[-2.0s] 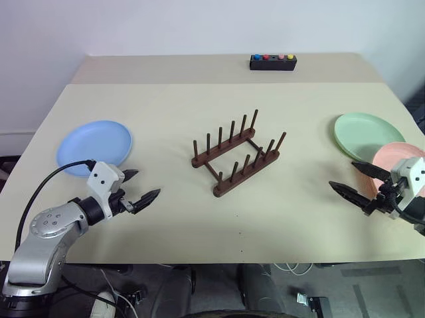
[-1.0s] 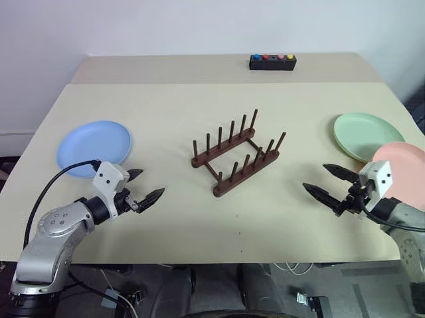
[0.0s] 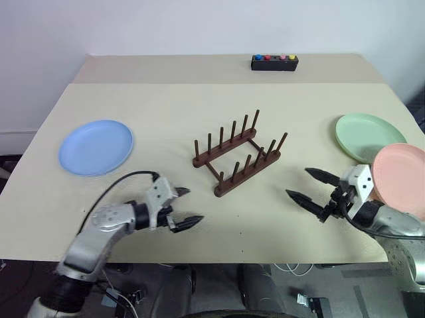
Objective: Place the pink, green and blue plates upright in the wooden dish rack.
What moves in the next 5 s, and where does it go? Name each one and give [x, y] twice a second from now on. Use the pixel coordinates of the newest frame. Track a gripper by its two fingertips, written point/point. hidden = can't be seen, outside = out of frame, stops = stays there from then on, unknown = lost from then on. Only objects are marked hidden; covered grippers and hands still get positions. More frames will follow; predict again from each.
wooden dish rack: [238, 156] [238, 156] [244, 154] [280, 166] [277, 164] [273, 162] [272, 162] [272, 162] [272, 162] [271, 158] [270, 150]
left gripper: [191, 191]/[204, 217] [214, 180]/[224, 198] [218, 182]/[223, 191] [241, 184]/[244, 195] [239, 182]/[242, 194] [235, 180]/[238, 192] [233, 179]/[236, 190] [231, 170]/[234, 196] [226, 197]/[226, 199] [235, 193]/[236, 195] [234, 178]/[235, 180]
right gripper: [305, 169]/[286, 190] [284, 194]/[268, 221] [282, 195]/[266, 223] [282, 197]/[265, 223] [284, 195]/[266, 221] [286, 194]/[268, 220] [288, 197]/[269, 223] [288, 199]/[270, 225] [302, 203]/[301, 206] [309, 189]/[308, 192] [306, 177]/[304, 180]

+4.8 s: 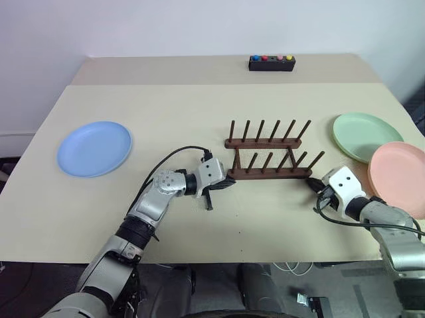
wooden dish rack: [270, 152] [269, 147] [268, 142] stops
pink plate: [406, 180] [406, 180] [406, 180] [409, 158] [411, 137] [405, 91] [304, 72] [321, 73] [321, 79] [320, 84] [319, 93]
left gripper: [235, 180]/[236, 182] [233, 175]/[234, 178] [235, 182]/[236, 184] [241, 185]/[242, 187] [246, 188]/[247, 190] [252, 187]/[252, 189] [242, 179]/[243, 181] [238, 179]/[239, 181] stops
right gripper: [307, 178]/[305, 180] [304, 177]/[302, 180] [314, 183]/[309, 188] [341, 171]/[336, 175] [367, 159]/[363, 163] [378, 127]/[374, 130] [313, 92]/[305, 97] [340, 81]/[333, 83] [341, 86]/[334, 89] [342, 91]/[334, 94] [341, 99]/[334, 101]

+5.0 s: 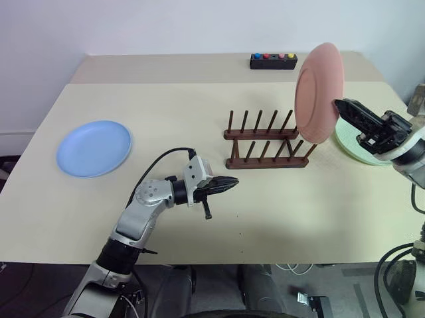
pink plate: [319, 93] [318, 114] [315, 122] stops
green plate: [370, 138] [370, 138] [370, 138] [370, 138] [376, 137] [399, 75] [350, 24] [287, 41] [285, 64] [284, 85] [282, 103]
right gripper: [341, 99]/[334, 101] [344, 101]/[336, 104] [380, 113]/[361, 120] [393, 133]/[369, 144] [378, 148]/[367, 155] [387, 103]/[381, 107] [349, 58]/[336, 65] [302, 71]/[283, 78] [299, 87]/[282, 92] [296, 102]/[281, 105] [295, 106]/[274, 114]

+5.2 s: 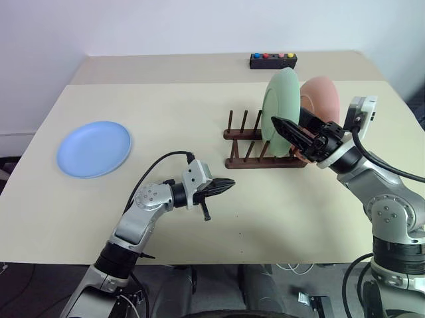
blue plate: [94, 148] [94, 148] [94, 148] [94, 148] [94, 148] [94, 148] [110, 134] [169, 72] [211, 64] [217, 59] [218, 53]
left gripper: [234, 181]/[235, 183] [234, 181]/[235, 183] [224, 174]/[226, 176] [163, 129]/[187, 145] [54, 133]/[80, 135] [56, 147]/[68, 148] [73, 139]/[78, 140] [124, 73]/[127, 70] [161, 56]/[166, 54] [141, 63]/[155, 59] [108, 72]/[133, 66]
right gripper: [296, 106]/[271, 117] [292, 95]/[268, 118] [305, 64]/[274, 101] [237, 102]/[223, 146] [217, 121]/[209, 161] [216, 120]/[209, 159] [219, 121]/[211, 160] [224, 101]/[215, 140] [220, 99]/[217, 134] [218, 102]/[217, 128] [214, 102]/[214, 119]

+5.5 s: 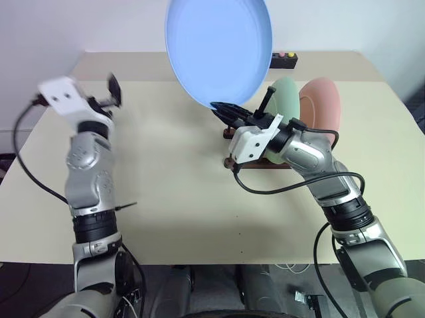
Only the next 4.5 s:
blue plate: [218, 46] [221, 72] [229, 86] [235, 96] [240, 110] [244, 121] stops
left gripper: [74, 81]/[112, 73] [146, 124]/[174, 131] [168, 135]/[195, 146] [172, 136]/[198, 147] [174, 137]/[200, 148] [177, 137]/[203, 149] [179, 138]/[205, 151] [179, 138]/[205, 151] [168, 137]/[193, 152] [152, 146]/[177, 158]
right gripper: [211, 103]/[212, 110] [223, 109]/[215, 115] [234, 111]/[223, 115] [243, 110]/[227, 115] [248, 109]/[227, 119] [254, 108]/[227, 122] [256, 97]/[232, 119] [263, 84]/[240, 112] [319, 89]/[292, 120] [399, 138]/[367, 149]

